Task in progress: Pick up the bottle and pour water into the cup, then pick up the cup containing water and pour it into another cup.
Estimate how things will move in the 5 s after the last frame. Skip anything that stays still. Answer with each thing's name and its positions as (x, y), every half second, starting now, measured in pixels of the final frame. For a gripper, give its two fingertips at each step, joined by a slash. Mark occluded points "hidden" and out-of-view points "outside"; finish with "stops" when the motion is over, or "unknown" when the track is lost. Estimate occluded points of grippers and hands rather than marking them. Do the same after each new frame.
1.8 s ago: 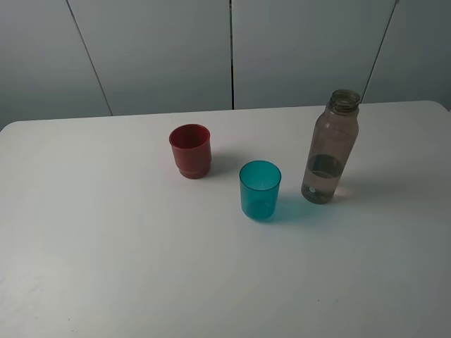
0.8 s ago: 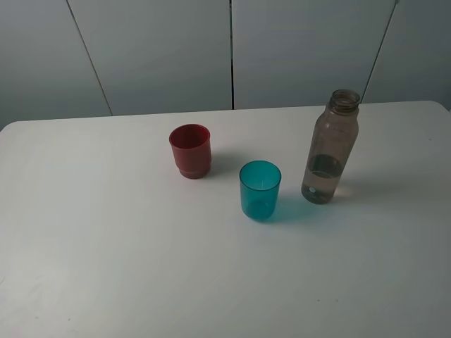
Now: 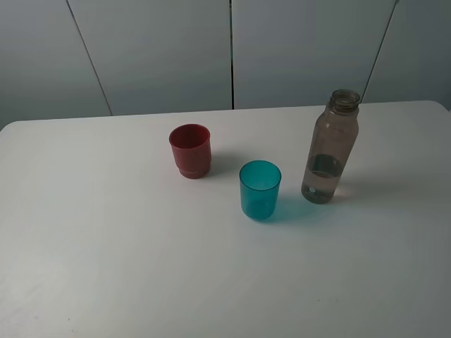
smoky translucent bottle: (330, 148) (330, 148) (330, 148) (330, 148) (330, 148) (330, 148) (330, 148) (330, 146) (330, 140) (328, 132) (327, 127)
black robot gripper: outside outside (344, 136)/(402, 129) (345, 161)/(405, 150) (334, 155)/(391, 142) (317, 145)/(369, 135) (303, 143)/(353, 134) (301, 149)/(346, 142) (302, 140)/(338, 133) (300, 135)/(336, 123) (300, 134)/(333, 115)

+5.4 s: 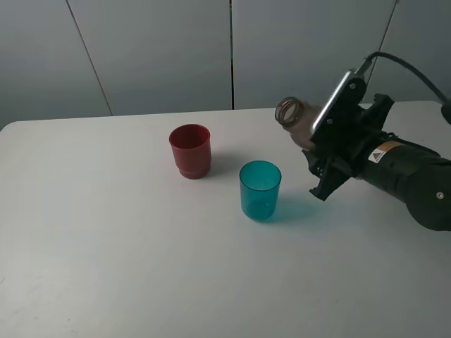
smoky translucent bottle: (326, 138) (326, 143) (328, 143) (329, 139) (329, 130) (328, 121) (327, 118) (326, 115) (325, 111) (323, 108) (322, 107)
black robot gripper: (305, 151)/(327, 118) (308, 162)/(318, 124) (319, 163)/(319, 123) (324, 158)/(315, 119) (326, 149)/(311, 110) (326, 139)/(308, 102) (326, 136)/(306, 99) (326, 132)/(304, 96) (326, 128)/(301, 93) (325, 125)/(300, 92) (325, 124)/(299, 91)

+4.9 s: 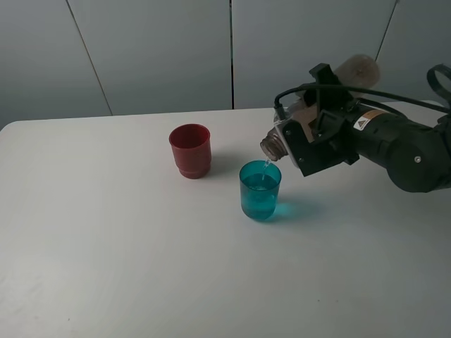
smoky translucent bottle: (322, 107) (321, 105) (319, 103) (314, 90) (340, 54) (346, 76) (341, 96) (336, 108) stops
black robot gripper: (325, 124)/(299, 91) (324, 122)/(298, 89) (320, 121)/(298, 87) (297, 110)/(309, 72) (309, 59)/(349, 45) (319, 79)/(353, 75) (316, 98)/(348, 92) (312, 109)/(344, 103) (310, 107)/(345, 102) (306, 102)/(350, 97) (317, 53)/(364, 51)

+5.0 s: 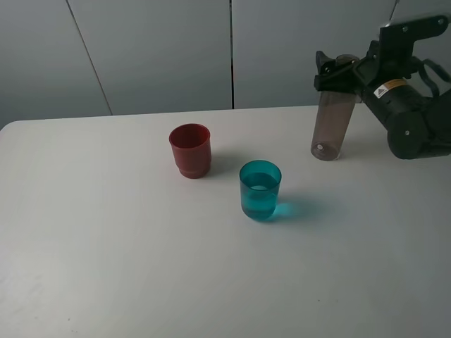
black robot gripper: (317, 56)/(363, 54) (320, 31)/(370, 27) (307, 101)/(363, 91) (296, 171)/(350, 146) (278, 191)/(325, 161) (260, 209)/(301, 175) (245, 210)/(283, 179) (237, 199)/(274, 168) (231, 193)/(267, 164) (232, 195)/(268, 169) (233, 196)/(268, 173)

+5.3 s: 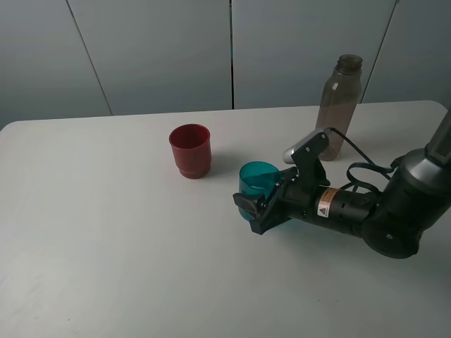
teal translucent cup: (259, 192) (260, 189) (259, 177) (255, 145) (247, 117) (237, 108) (224, 107) (225, 107) (225, 110) (231, 106) (226, 100)
black robot gripper: (234, 197)/(268, 176) (236, 195)/(267, 175) (234, 182)/(268, 162) (231, 154)/(265, 131) (226, 129)/(257, 105) (217, 120)/(243, 96) (207, 121)/(228, 94) (211, 123)/(227, 92) (213, 127)/(226, 94) (220, 127)/(229, 90) (217, 122)/(224, 83)

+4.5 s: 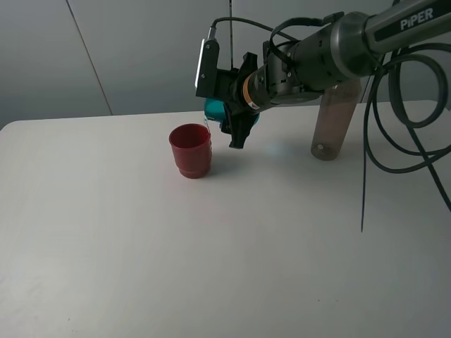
teal translucent cup: (231, 106) (226, 100) (224, 96) (222, 95) (219, 93) (214, 91) (209, 90) (207, 87) (205, 85) stops
black robot gripper: (221, 127)/(229, 89) (216, 122)/(223, 83) (216, 119)/(220, 78) (216, 120)/(216, 76) (216, 120)/(211, 74) (214, 118)/(203, 72) (211, 118)/(194, 71) (213, 116)/(191, 69) (214, 114)/(186, 69) (213, 112)/(183, 69) (213, 112)/(183, 67)

